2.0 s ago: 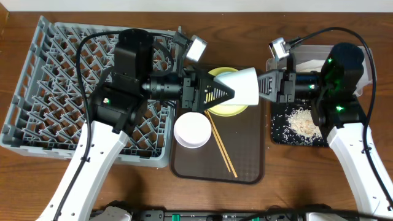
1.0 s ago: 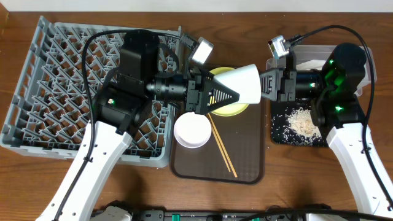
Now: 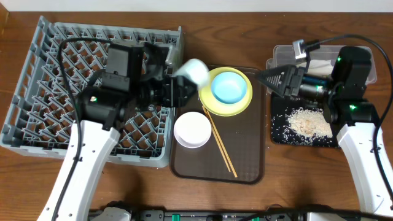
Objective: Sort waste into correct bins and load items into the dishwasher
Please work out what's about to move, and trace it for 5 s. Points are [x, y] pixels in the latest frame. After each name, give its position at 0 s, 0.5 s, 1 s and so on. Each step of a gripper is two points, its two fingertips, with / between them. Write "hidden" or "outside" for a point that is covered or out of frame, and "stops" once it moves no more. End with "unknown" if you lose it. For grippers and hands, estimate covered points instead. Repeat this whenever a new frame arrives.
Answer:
white cup: [191, 75] [133, 92] [133, 104] [133, 117] [135, 122] stops
robot's left gripper: [180, 83]/[197, 87] [122, 102]/[143, 99] [120, 116]/[140, 110] [126, 124]/[144, 117] [125, 126]/[147, 118] [125, 117]/[149, 108] [162, 102]/[189, 103] [201, 113]/[226, 123] [207, 130]/[227, 139] [208, 135]/[223, 142] [209, 137]/[221, 142]
robot's right gripper: [256, 75]/[258, 77] [270, 96]/[279, 99] [282, 93]/[293, 95] [283, 94]/[294, 96] [281, 96]/[295, 98] [274, 94]/[302, 97] [277, 95]/[305, 99] [278, 98]/[306, 102] [288, 104]/[317, 110] stops

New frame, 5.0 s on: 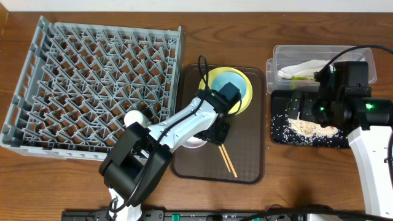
pale pink bowl: [192, 130] [193, 129] [194, 128] [184, 100] [152, 73] [138, 76] [128, 84] [120, 92] [117, 96] stops
robot's left gripper: [209, 137]/[221, 142] [212, 138]/[216, 140] [213, 138]/[214, 138] [208, 96]/[209, 96] [162, 66]/[163, 66] [141, 65]/[141, 65] [126, 67]/[126, 66] [107, 90]/[111, 75] [94, 92]/[103, 75] [136, 71]/[160, 69] [202, 69]/[225, 79]

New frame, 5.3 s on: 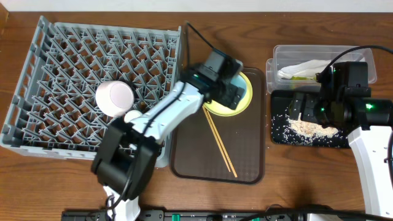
light blue bowl: [228, 88] [228, 88] [228, 88] [227, 88] [220, 87] [221, 86] hidden hidden [132, 46] [124, 57] [128, 65]
robot's left gripper: [222, 85]/[243, 98] [228, 96]/[242, 107] [228, 99]/[241, 109] [225, 98]/[238, 107] [228, 102]/[232, 106] [231, 99]/[232, 100] [214, 62]/[215, 63] [165, 36]/[165, 37] [140, 38]/[141, 38] [120, 50]/[121, 40] [108, 62]/[110, 48]

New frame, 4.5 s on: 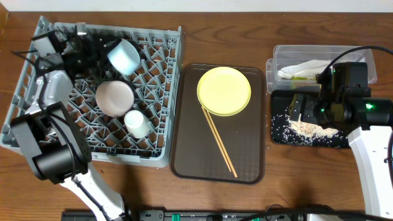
light blue bowl: [124, 57] [128, 65] stops
robot's left gripper: [120, 50]/[121, 40] [108, 62]/[110, 48] [96, 61]/[108, 46] [155, 86]/[181, 80] [186, 113]/[216, 107] [192, 130]/[221, 124] [192, 135]/[219, 129] [192, 137]/[219, 131] [192, 141]/[219, 136] [193, 141]/[219, 136] [192, 134]/[218, 126]

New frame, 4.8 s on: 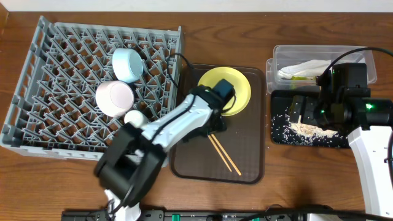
wooden chopstick: [212, 141] [209, 143] [205, 145] [204, 146] [208, 144] [206, 143] [200, 136] [195, 128] [181, 114] [163, 94] [164, 102]
robot's left gripper: [191, 136]/[217, 130] [189, 142]/[215, 134] [192, 145]/[217, 137] [203, 141]/[211, 138] [207, 139]/[211, 138] [207, 139]/[211, 138] [208, 139]/[210, 138] [208, 133]/[210, 133] [178, 94]/[180, 94] [164, 85]/[166, 86] [162, 87]/[174, 90]

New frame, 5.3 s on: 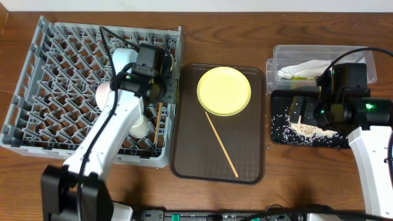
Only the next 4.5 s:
wooden chopstick: [222, 144] [222, 144] [222, 144] [219, 145] [212, 139] [192, 115] [165, 94] [162, 90] [167, 92] [168, 93]
robot's left gripper: [163, 88]/[180, 90] [207, 120]/[225, 120] [213, 145]/[229, 143] [219, 145]/[222, 145] [217, 141]/[219, 140] [198, 108]/[199, 108] [164, 90]/[166, 90] [164, 84]/[165, 84] [159, 88]/[177, 91] [185, 64]/[206, 68]

